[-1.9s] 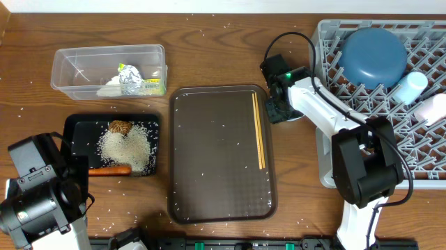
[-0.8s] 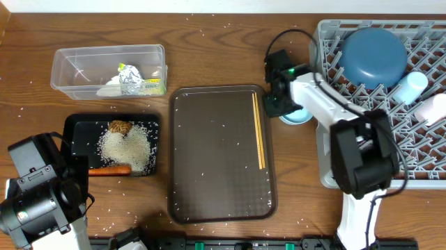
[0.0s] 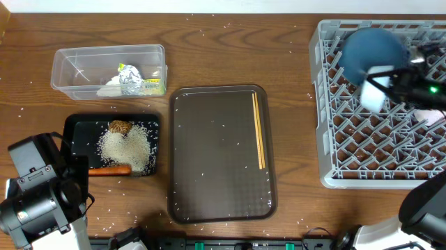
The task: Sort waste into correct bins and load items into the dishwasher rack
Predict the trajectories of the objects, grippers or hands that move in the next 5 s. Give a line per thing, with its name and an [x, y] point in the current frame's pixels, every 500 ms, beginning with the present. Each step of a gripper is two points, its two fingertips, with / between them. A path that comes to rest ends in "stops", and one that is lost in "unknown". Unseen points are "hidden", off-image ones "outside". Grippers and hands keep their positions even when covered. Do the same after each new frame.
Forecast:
small light blue bowl: [376, 89] [357, 94] [357, 99] [359, 101] [355, 90] [360, 89] [362, 91] [360, 90] [361, 87] [360, 88] [367, 101]
robot's right gripper: [368, 78]/[368, 78] [349, 86]/[349, 86] [349, 90]/[349, 90] [352, 90]/[352, 90] [341, 85]/[341, 85] [347, 87]/[347, 87] [348, 85]/[348, 85] [348, 84]/[348, 84] [349, 81]/[349, 81] [348, 85]/[348, 85] [357, 95]/[373, 112]

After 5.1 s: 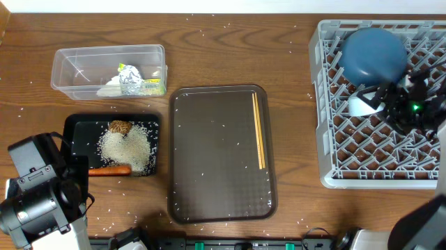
wooden chopstick: [257, 131] [257, 131] [257, 131] [257, 131] [257, 131] [254, 132] [254, 132] [251, 134] [257, 129] [306, 91] [355, 53]
robot's right gripper: [359, 94]/[377, 113] [352, 89]/[378, 104] [257, 108]/[285, 107] [231, 136]/[257, 133] [234, 138]/[259, 136] [232, 137]/[258, 135] [236, 138]/[256, 136] [244, 137]/[245, 136] [251, 134]/[251, 134] [319, 65]/[319, 65] [352, 59]/[352, 59]

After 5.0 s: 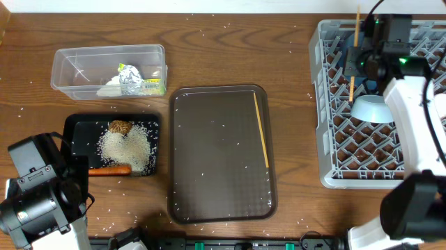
wooden chopstick: [261, 130] [261, 130] [261, 130] [261, 130] [261, 130] [253, 133] [250, 117] [306, 63] [330, 73] [331, 80] [331, 81]
robot's right gripper: [352, 59]/[352, 59] [324, 69]/[351, 70] [279, 71]/[311, 69] [239, 119]/[265, 112] [238, 131]/[262, 124] [250, 126]/[250, 126] [249, 106]/[249, 106] [332, 45]/[332, 45] [328, 60]/[341, 60] [325, 70]/[348, 74] [319, 105]/[360, 111]

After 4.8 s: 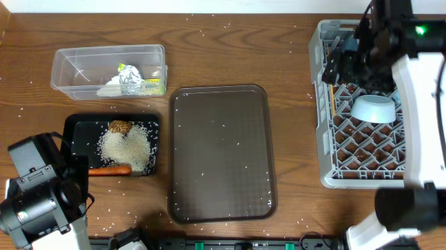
robot's left gripper: [72, 213]/[73, 170] [72, 213]/[73, 170] [72, 213]/[73, 170] [72, 213]/[73, 170] [72, 213]/[73, 170] [72, 213]/[73, 170] [72, 213]/[73, 170] [72, 213]/[73, 170] [72, 213]/[73, 170] [73, 189]/[79, 148] [116, 150]/[132, 128]
robot's right gripper: [324, 80]/[363, 87] [326, 142]/[365, 154] [330, 182]/[367, 197] [328, 162]/[364, 175] [315, 140]/[350, 135] [327, 139]/[363, 138] [332, 141]/[372, 141] stops

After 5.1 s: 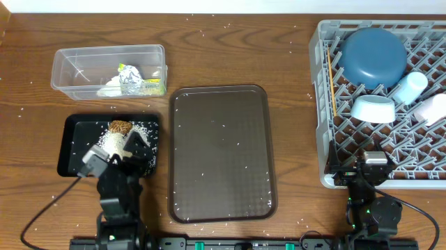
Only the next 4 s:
robot's left gripper: [117, 154]/[134, 133] [119, 153]/[147, 140] [114, 148]/[144, 137] [115, 148]/[145, 137] [114, 148]/[145, 138] [107, 148]/[141, 139] stops

